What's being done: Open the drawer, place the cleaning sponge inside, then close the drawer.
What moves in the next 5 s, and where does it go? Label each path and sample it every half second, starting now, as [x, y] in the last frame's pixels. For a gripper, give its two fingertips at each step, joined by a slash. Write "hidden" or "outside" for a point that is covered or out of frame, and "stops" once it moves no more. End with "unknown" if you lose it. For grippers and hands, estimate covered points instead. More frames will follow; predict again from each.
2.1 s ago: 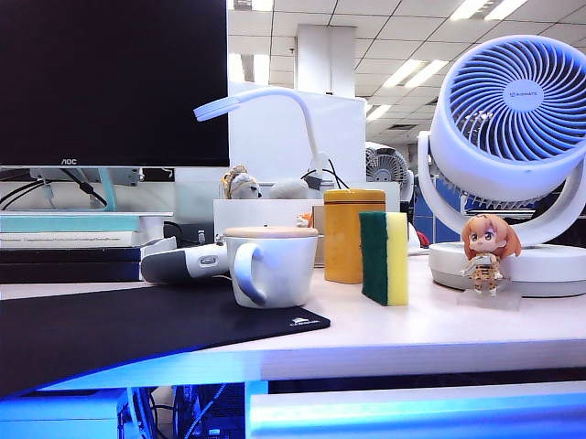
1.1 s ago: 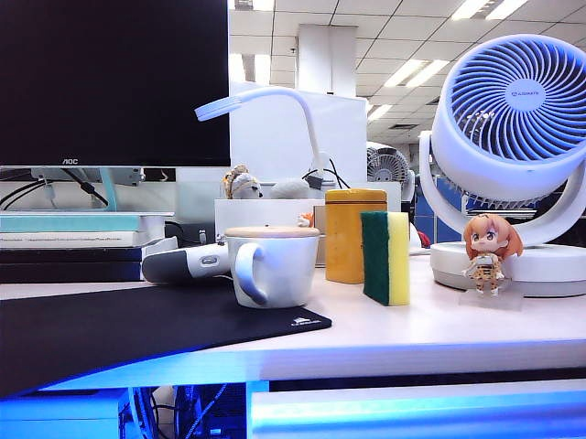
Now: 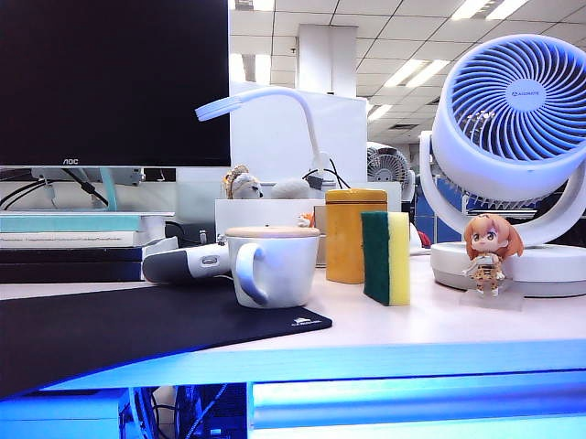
white desk drawer: [418, 407] [418, 407] [418, 407] [417, 409] [416, 412] [418, 418] stops

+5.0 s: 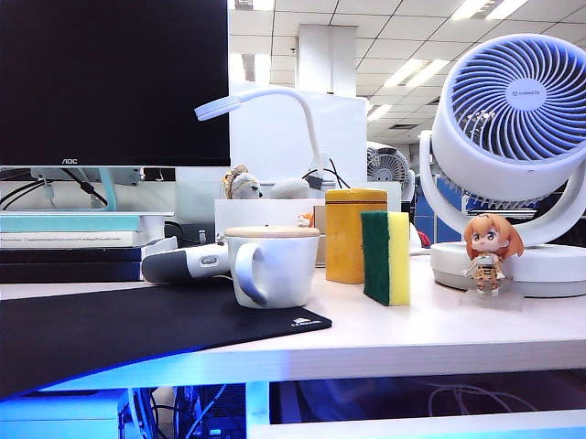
robot's right gripper: outside outside outside outside [522, 76]/[526, 77] [547, 192]/[549, 193] outside outside outside outside outside

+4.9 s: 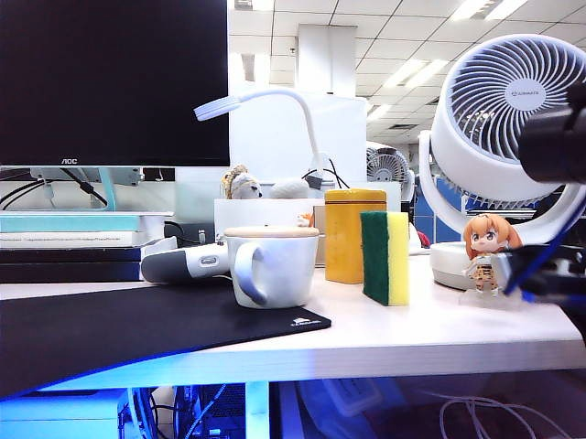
green and yellow sponge: [385, 258] [385, 258] [385, 258] [385, 258] [385, 258] [385, 258] [385, 258] [390, 257] [396, 252] [430, 203] [476, 189]
robot's right gripper: outside outside outside outside [581, 398]/[582, 398] [416, 193]/[475, 215] [371, 176]/[434, 194] [362, 227]/[425, 235] [392, 235]/[393, 235] [418, 165]/[420, 166] [514, 182]/[518, 182]

